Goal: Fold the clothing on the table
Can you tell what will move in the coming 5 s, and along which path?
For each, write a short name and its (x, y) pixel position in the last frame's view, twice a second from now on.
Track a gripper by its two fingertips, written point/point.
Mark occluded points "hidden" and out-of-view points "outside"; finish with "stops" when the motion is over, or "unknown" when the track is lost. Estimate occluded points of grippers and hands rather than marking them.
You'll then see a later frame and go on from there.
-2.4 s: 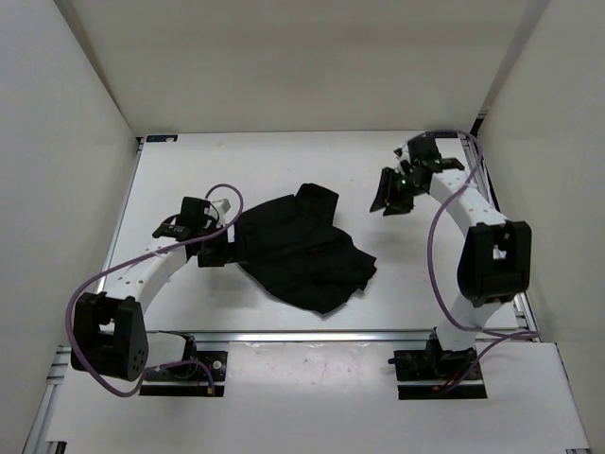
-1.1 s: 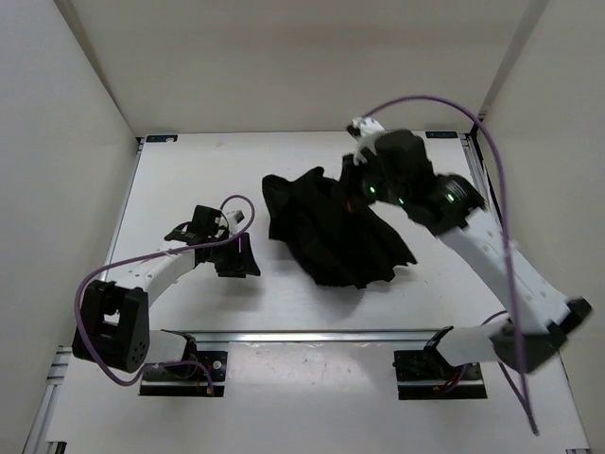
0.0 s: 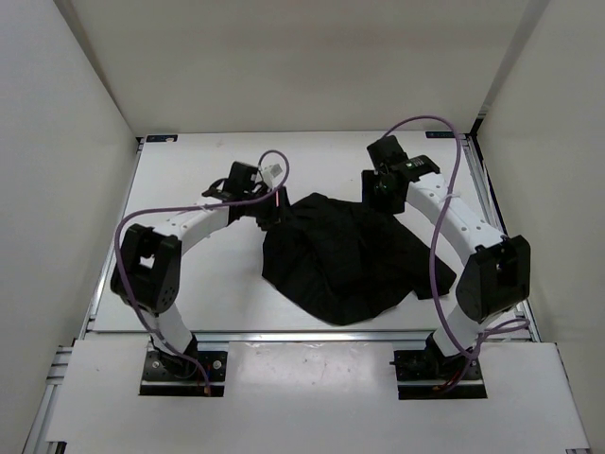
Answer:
black pleated skirt: (348, 259) (348, 259) (348, 259) (348, 259) (340, 257) (317, 252) (313, 254) (311, 254) (309, 257) stops
robot's left gripper: (290, 229)/(300, 227) (319, 223)/(325, 218) (330, 212)/(345, 217) (335, 221)/(349, 229) (311, 211)/(311, 211) (268, 237)/(268, 237) (256, 243)/(256, 243) (254, 242)/(254, 242) (251, 240)/(251, 240) (247, 235)/(247, 235) (250, 234)/(250, 234)
robot's right gripper: (367, 213)/(385, 213) (374, 217)/(392, 217) (387, 223)/(406, 225) (389, 226)/(408, 228) (390, 229)/(408, 232) (344, 210)/(363, 207) (313, 220)/(327, 210) (297, 211)/(307, 202) (299, 219)/(299, 219) (340, 204)/(340, 204) (306, 235)/(317, 224)

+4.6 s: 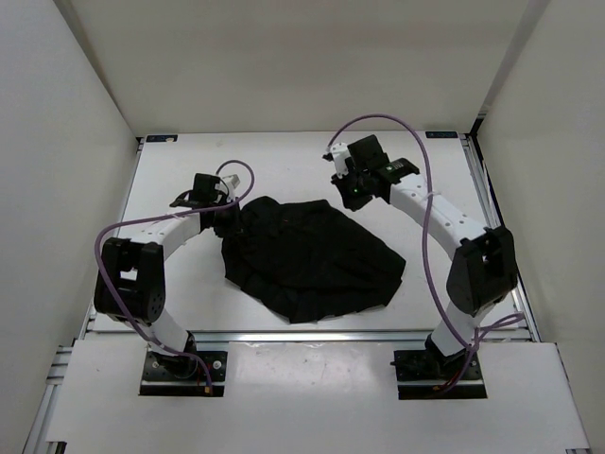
black pleated skirt: (307, 260) (307, 260) (308, 261) (316, 268) (325, 271) (322, 253) (320, 241) (314, 265) (306, 268) (307, 261) (314, 247)
robot's left gripper: (248, 234)/(248, 234) (250, 234)/(250, 234) (250, 238)/(250, 238) (242, 231)/(242, 231) (257, 227)/(257, 227) (262, 112)/(262, 112) (263, 279)/(266, 275) (268, 247)/(271, 243) (266, 258)/(270, 254) (240, 265)/(240, 265) (245, 255)/(245, 255)
robot's right gripper: (344, 206)/(344, 206) (305, 234)/(316, 223) (307, 227)/(307, 227) (365, 207)/(365, 207) (375, 230)/(375, 230) (397, 109)/(397, 109) (388, 255)/(399, 256) (373, 245)/(381, 247) (348, 225)/(352, 226) (343, 258)/(343, 258) (359, 263)/(359, 263)

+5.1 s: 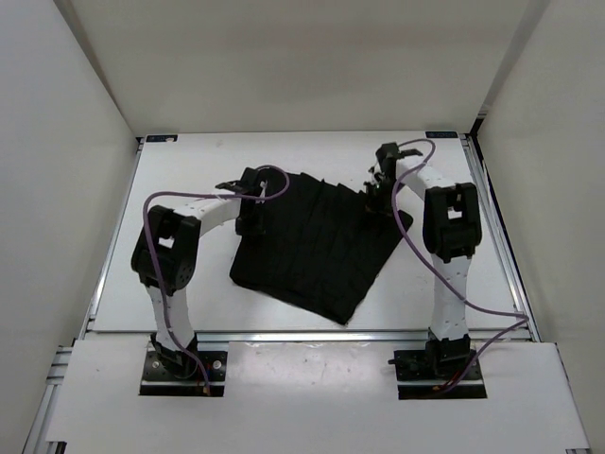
black pleated skirt: (316, 243) (332, 231) (330, 228) (322, 218) (320, 217) (320, 217) (320, 217) (318, 218) (315, 219) stops
robot's left gripper: (256, 239)/(256, 239) (269, 223)/(269, 223) (257, 239)/(257, 239) (261, 248)/(261, 248) (257, 248)/(260, 247) (254, 267)/(265, 265) (264, 273)/(264, 273) (260, 269)/(260, 269) (259, 273)/(259, 273) stops
robot's right gripper: (364, 227)/(364, 227) (367, 200)/(367, 200) (360, 275)/(360, 275) (369, 229)/(369, 229) (355, 242)/(360, 243) (366, 260)/(372, 261) (373, 263)/(379, 264) (372, 268)/(386, 270) (368, 277)/(382, 275) (379, 270)/(382, 269) (387, 272)/(387, 272)

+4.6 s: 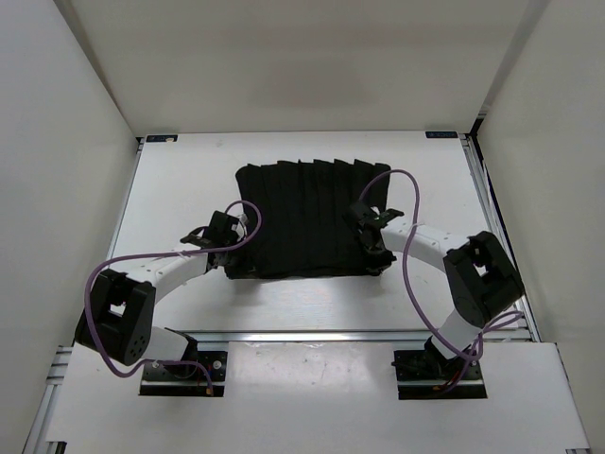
black pleated skirt: (310, 219) (313, 222) (313, 225) (312, 228) (312, 228) (313, 227) (314, 228) (316, 233) (321, 225) (325, 197) (323, 195)
robot's left gripper: (258, 275)/(258, 275) (257, 277)/(257, 277) (252, 286)/(252, 286) (245, 281)/(264, 270) (245, 282)/(254, 276) (254, 281)/(254, 281) (252, 282)/(252, 282) (252, 282)/(252, 282) (246, 288)/(246, 288) (264, 186)/(264, 186) (255, 202)/(255, 202)
robot's right gripper: (379, 269)/(381, 268) (387, 273)/(387, 273) (395, 281)/(402, 281) (382, 269)/(391, 273) (378, 272)/(385, 276) (371, 275)/(378, 279) (381, 278)/(381, 278) (382, 280)/(382, 280) (383, 297)/(383, 297) (395, 182)/(395, 182) (397, 210)/(397, 210)

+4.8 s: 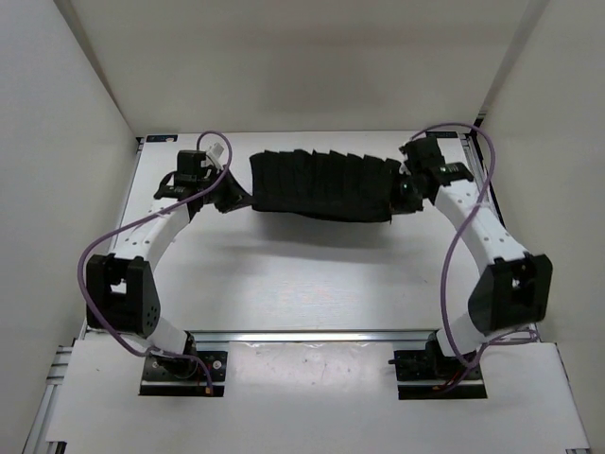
black pleated skirt: (325, 184) (320, 215) (315, 246) (335, 241) (335, 219) (336, 227) (338, 237) (339, 242) (336, 246) stops
robot's left gripper: (254, 200)/(254, 200) (255, 205)/(255, 205) (239, 188)/(239, 188) (265, 181)/(265, 181) (269, 186)/(269, 186) (270, 243)/(270, 243) (250, 230)/(260, 225) (248, 233)/(256, 229) (250, 253)/(258, 248) (254, 252)/(261, 248) (270, 255)/(278, 251)
robot's right gripper: (390, 211)/(390, 211) (400, 213)/(400, 213) (421, 205)/(421, 205) (393, 188)/(393, 188) (396, 185)/(396, 185) (399, 251)/(399, 251) (415, 227)/(431, 229) (420, 222)/(439, 228) (408, 215)/(423, 224) (384, 242)/(384, 242) (396, 243)/(396, 243)

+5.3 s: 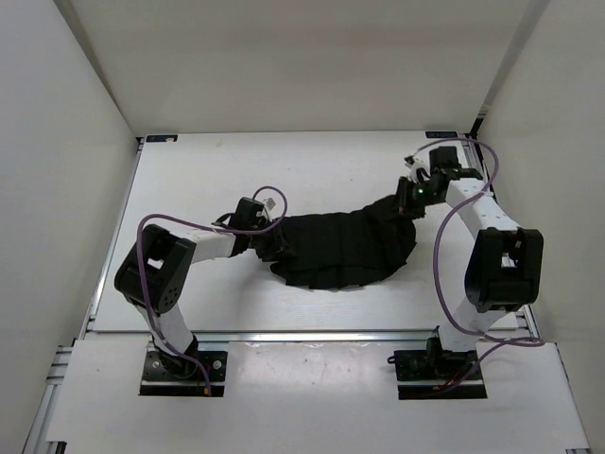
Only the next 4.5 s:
black pleated skirt: (344, 247) (328, 239) (316, 237) (310, 236) (305, 236) (305, 236) (304, 237) (307, 240) (310, 243) (313, 247)
robot's left gripper: (288, 258)/(296, 254) (291, 259)/(299, 255) (285, 260)/(293, 256) (256, 240)/(264, 234) (262, 220)/(271, 215) (270, 249)/(279, 245) (266, 267)/(275, 263) (264, 267)/(273, 262) (263, 269)/(272, 264) (262, 272)/(268, 268)
robot's right gripper: (384, 219)/(384, 219) (327, 204)/(327, 204) (294, 212)/(295, 213) (298, 205)/(302, 208) (310, 196)/(316, 199) (306, 196)/(311, 198) (312, 221)/(322, 220) (324, 216)/(335, 213) (319, 229)/(319, 229) (339, 249)/(339, 249)

